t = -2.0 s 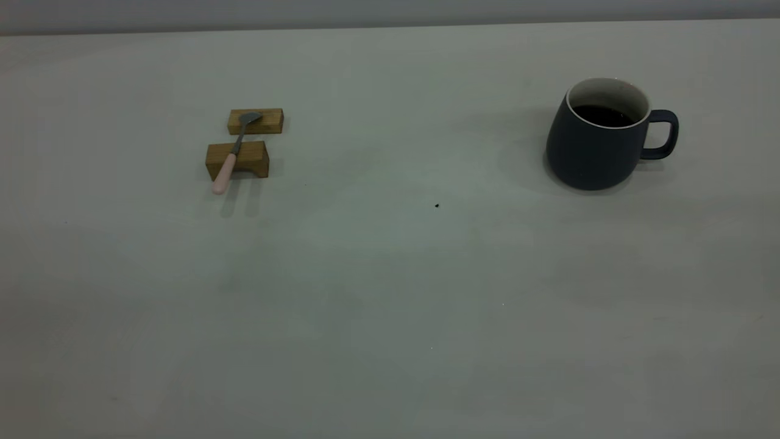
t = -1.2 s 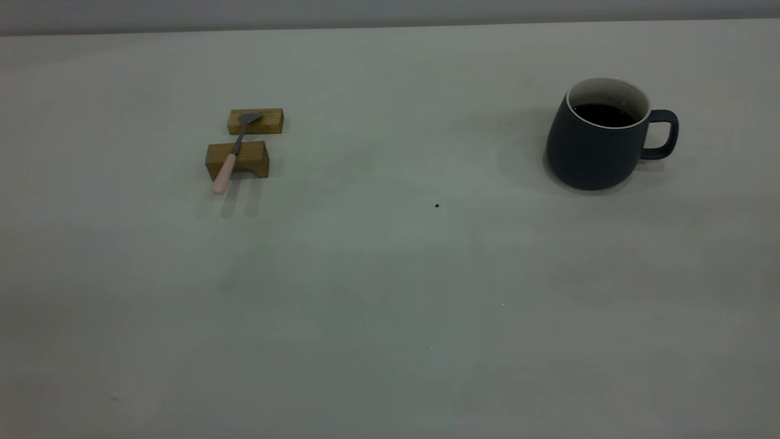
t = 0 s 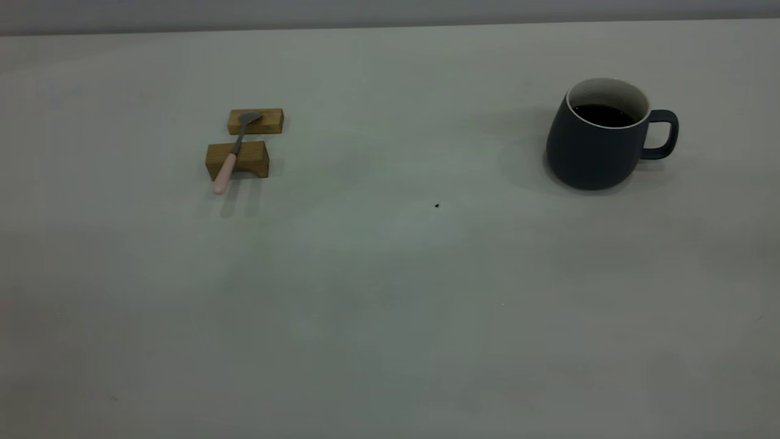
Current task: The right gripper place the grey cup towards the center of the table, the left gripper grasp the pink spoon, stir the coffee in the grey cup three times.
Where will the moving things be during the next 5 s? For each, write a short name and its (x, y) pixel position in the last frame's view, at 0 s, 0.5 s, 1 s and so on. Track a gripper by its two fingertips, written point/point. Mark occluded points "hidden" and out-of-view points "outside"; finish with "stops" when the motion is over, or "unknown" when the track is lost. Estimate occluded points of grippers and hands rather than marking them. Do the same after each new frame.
dark grey coffee cup: (604, 134) (604, 134) (604, 134) (604, 134) (604, 134) (539, 136) (473, 137) (433, 142) (424, 144) stops
robot's right gripper: outside outside (713, 84)/(735, 36) (678, 145)/(687, 109) (662, 154)/(669, 117) (603, 159)/(606, 121) (518, 158)/(517, 116) (472, 160)/(469, 115) (484, 123)/(500, 85) (635, 72)/(689, 59) outside

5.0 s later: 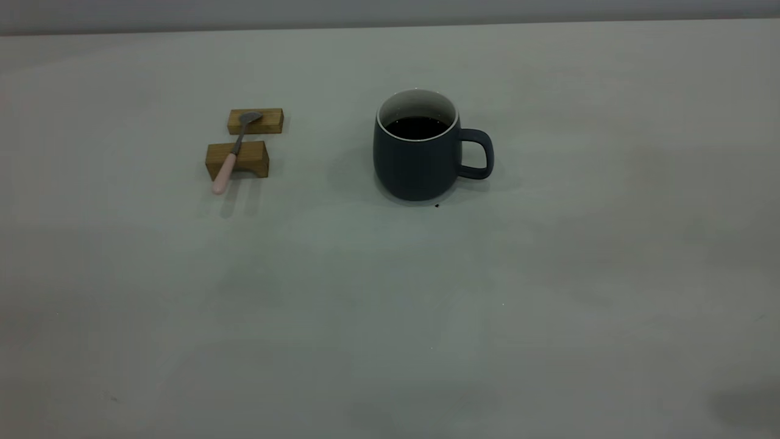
pink-handled spoon: (235, 152) (235, 152) (235, 152) (235, 152) (235, 152) (235, 152) (235, 152) (235, 152) (235, 152) (249, 116) (272, 55)
robot's left gripper: outside outside outside outside outside outside (85, 119)/(144, 113) (182, 147)/(232, 146) (197, 179)/(244, 179) (221, 185)/(232, 185) (264, 96)/(276, 91)

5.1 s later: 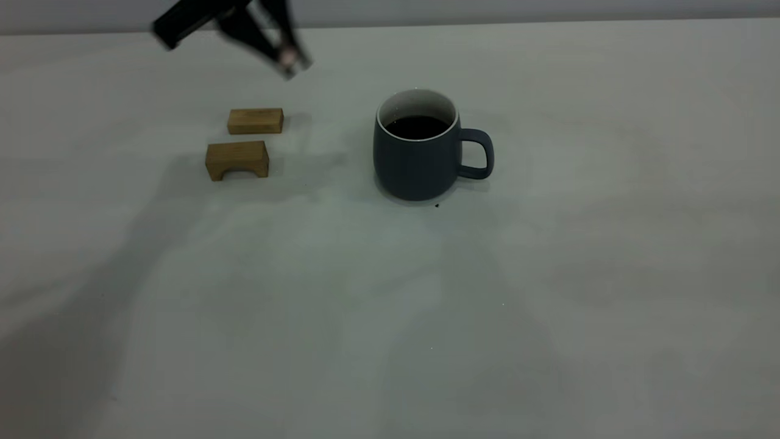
pink-handled spoon: (278, 40) (405, 7) (411, 32) (421, 70) (424, 85) (422, 90) (419, 94) (419, 101) (420, 109) (439, 100) (432, 119)
robot's left gripper: (302, 64)/(314, 56) outside outside (450, 30)/(447, 25) (445, 57)/(441, 52) (474, 62)/(470, 56) (457, 89)/(456, 82) (476, 65)/(472, 59) (451, 93)/(450, 87) (469, 71)/(466, 65) (473, 114)/(472, 107)

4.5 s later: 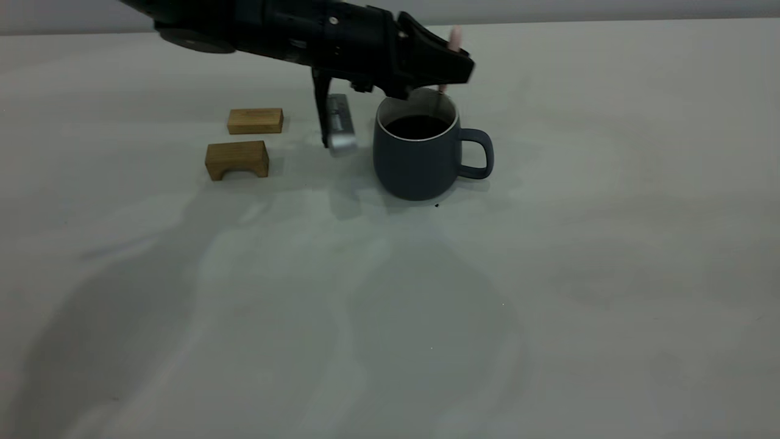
pink-handled spoon: (440, 100) (432, 119) (421, 135) (405, 138) stops
robot's left gripper: (471, 72)/(468, 66) (472, 115)/(472, 108) (410, 167)/(437, 127) (233, 97)/(285, 76) outside outside outside outside outside stops

